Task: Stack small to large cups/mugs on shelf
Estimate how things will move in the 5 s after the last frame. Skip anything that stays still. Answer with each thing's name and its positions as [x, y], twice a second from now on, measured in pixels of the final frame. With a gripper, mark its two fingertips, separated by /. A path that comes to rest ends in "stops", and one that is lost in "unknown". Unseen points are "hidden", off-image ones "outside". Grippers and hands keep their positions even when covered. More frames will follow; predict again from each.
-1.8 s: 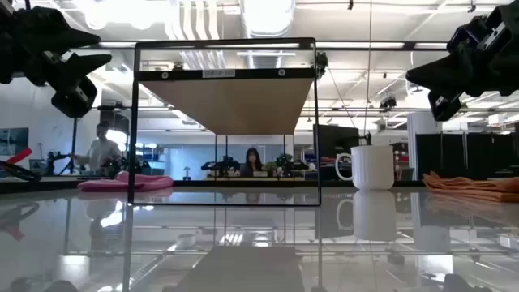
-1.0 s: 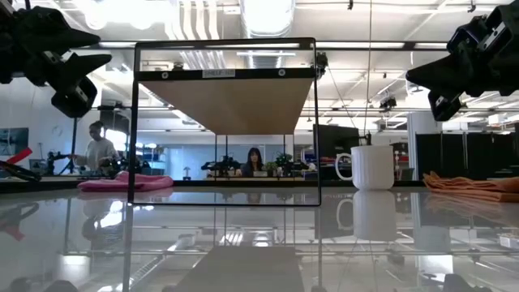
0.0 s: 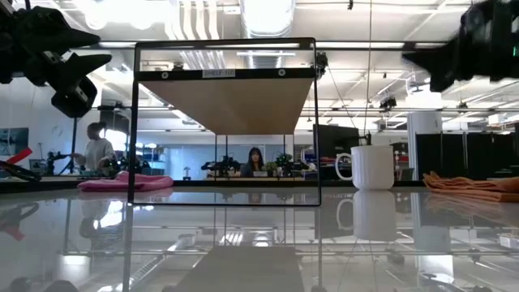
white mug: [369, 167] [369, 167] [369, 167] [369, 167] [369, 167] [369, 167] [369, 167] [374, 166] [370, 97] [336, 53] [290, 25]
robot's left gripper: [107, 56]/[98, 41] [119, 26]/[115, 11] outside [117, 38]/[120, 29] [121, 50]/[125, 42] [116, 48]/[120, 41] [112, 48]/[116, 40] [114, 49]/[119, 42] stops
robot's right gripper: [401, 54]/[401, 54] [412, 46]/[412, 46] outside [421, 32]/[421, 32] [391, 86]/[391, 86] [389, 136]/[395, 138] [380, 153]/[392, 155] [389, 164]/[393, 165] [387, 96]/[387, 96] [373, 70]/[373, 70] [314, 25]/[315, 25]

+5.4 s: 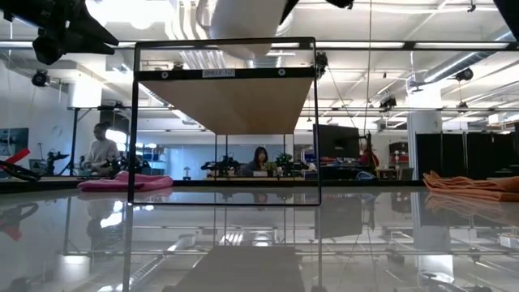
white mug: [242, 19] [235, 34] [233, 39] [231, 40] [227, 40] stops
robot's right gripper: [281, 21]/[282, 22] [271, 41]/[271, 41] [268, 50]/[270, 50] [245, 36]/[259, 45] [288, 22]/[302, 29] [401, 6]/[422, 9] outside outside outside outside [450, 55]/[450, 55]

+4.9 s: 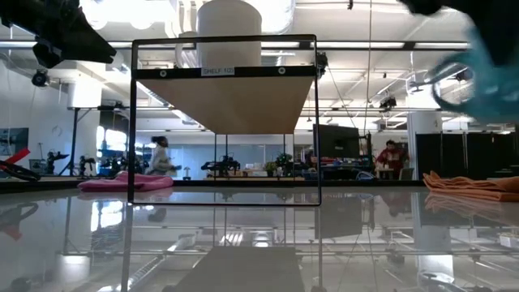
teal mug with handle: [495, 78] [363, 52] [287, 61] [269, 65] [263, 64] [262, 64] [260, 65] stops
robot's left gripper: [114, 59]/[117, 53] [114, 59]/[117, 52] [114, 59]/[117, 52] [115, 61]/[119, 55] [117, 63]/[121, 57] [117, 63]/[121, 57] [117, 62]/[121, 57] [118, 63]/[121, 57] [121, 58]/[125, 51] [154, 13]/[159, 7] [157, 15]/[164, 9]
robot's right gripper: [498, 65]/[499, 65] [344, 44]/[344, 44] [265, 49]/[265, 50] [240, 50]/[241, 50] [242, 62]/[243, 63] [241, 65]/[242, 66] [240, 65]/[245, 70] [227, 59]/[234, 66] [236, 35]/[243, 41] [265, 51]/[269, 53] [271, 55]/[275, 58]

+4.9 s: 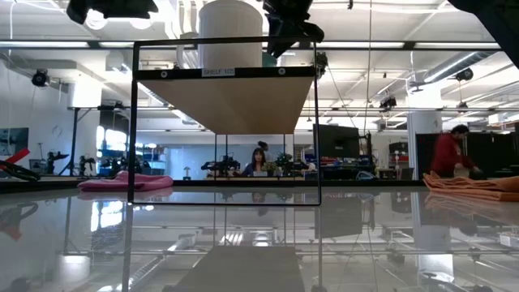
robot's left gripper: [149, 13]/[156, 8] [191, 51]/[197, 44] [201, 38]/[201, 38] [213, 71]/[213, 70] [211, 75]/[211, 74] [211, 76]/[211, 75] [194, 73]/[194, 72] [202, 83]/[203, 83] [206, 83]/[207, 83] [185, 81]/[186, 80] [98, 96]/[99, 92]
robot's right gripper: [271, 55]/[275, 58] [280, 67]/[284, 69] [284, 91]/[284, 91] [271, 90]/[271, 90] [271, 85]/[271, 85] [279, 74]/[279, 74] [273, 80]/[273, 80] [272, 86]/[272, 86] [269, 83]/[269, 83] [282, 85]/[282, 85] [305, 92]/[315, 94]

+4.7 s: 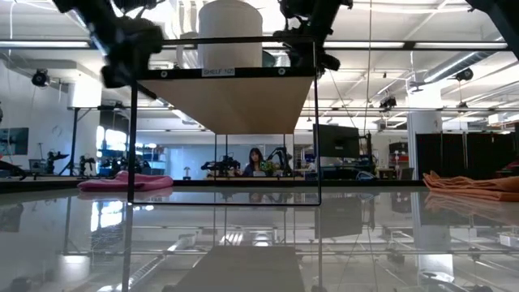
dark green labelled cup: hidden hidden hidden hidden hidden [4, 153] [44, 161] [84, 168] [83, 169] [80, 171] [72, 171]
robot's left gripper: [161, 90]/[161, 90] [67, 77]/[68, 64] outside outside outside outside outside [84, 91]/[86, 73] [76, 103]/[80, 77] [83, 120]/[85, 96] [113, 102]/[115, 80]
robot's right gripper: [292, 86]/[295, 88] [308, 91]/[320, 94] [322, 70]/[333, 74] [338, 76]/[349, 80] [342, 78]/[353, 83] [340, 74]/[351, 80] stops

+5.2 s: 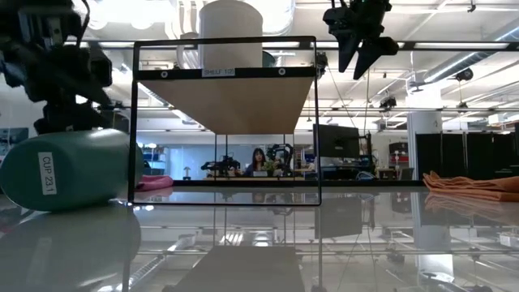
dark green labelled cup: [70, 171] [63, 171] [71, 170] [85, 162] [73, 109] [132, 75] [195, 54] hidden hidden hidden hidden
robot's left gripper: [113, 111]/[115, 90] [93, 119]/[90, 95] [75, 122]/[70, 94] [91, 111]/[90, 106] [63, 83]/[63, 83] [133, 35]/[133, 35] [204, 51]/[204, 51] [235, 63]/[235, 63] [239, 67]/[239, 67] [239, 72]/[239, 72] [242, 75]/[242, 75]
robot's right gripper: [342, 73]/[355, 80] [342, 73]/[355, 80] [341, 73]/[355, 80] [342, 73]/[355, 80] [342, 74]/[355, 80] [327, 69]/[340, 76] [310, 61]/[323, 69] [289, 84]/[289, 84] [274, 82]/[274, 82] [268, 93]/[268, 93] [267, 92]/[267, 92]

